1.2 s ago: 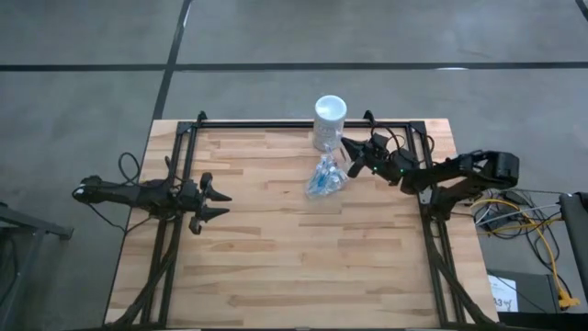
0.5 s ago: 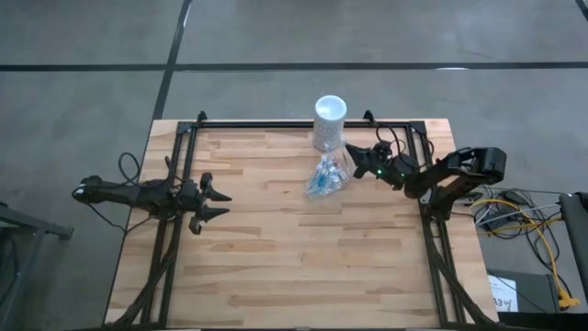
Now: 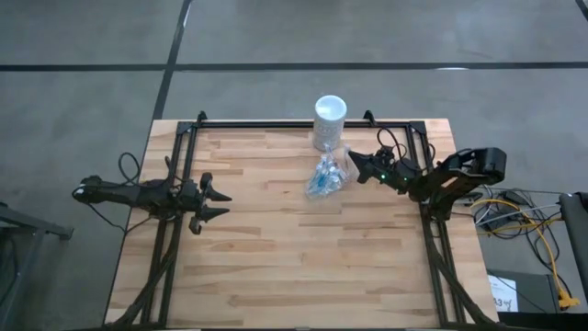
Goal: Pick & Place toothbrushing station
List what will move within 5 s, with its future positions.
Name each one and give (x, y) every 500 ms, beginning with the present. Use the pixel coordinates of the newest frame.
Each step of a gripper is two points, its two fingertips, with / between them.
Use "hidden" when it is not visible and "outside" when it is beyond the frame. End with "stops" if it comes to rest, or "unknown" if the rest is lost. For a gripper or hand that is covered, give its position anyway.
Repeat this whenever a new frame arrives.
robot's right gripper: (347, 153)/(347, 153) (347, 155)/(347, 155) (348, 157)/(349, 155) (352, 154)/(353, 150) (360, 157)/(360, 153) (359, 167)/(358, 162) (359, 165)/(358, 160) (373, 171)/(372, 165) (378, 174)/(376, 169) (382, 179)/(381, 175) (382, 177)/(382, 173)

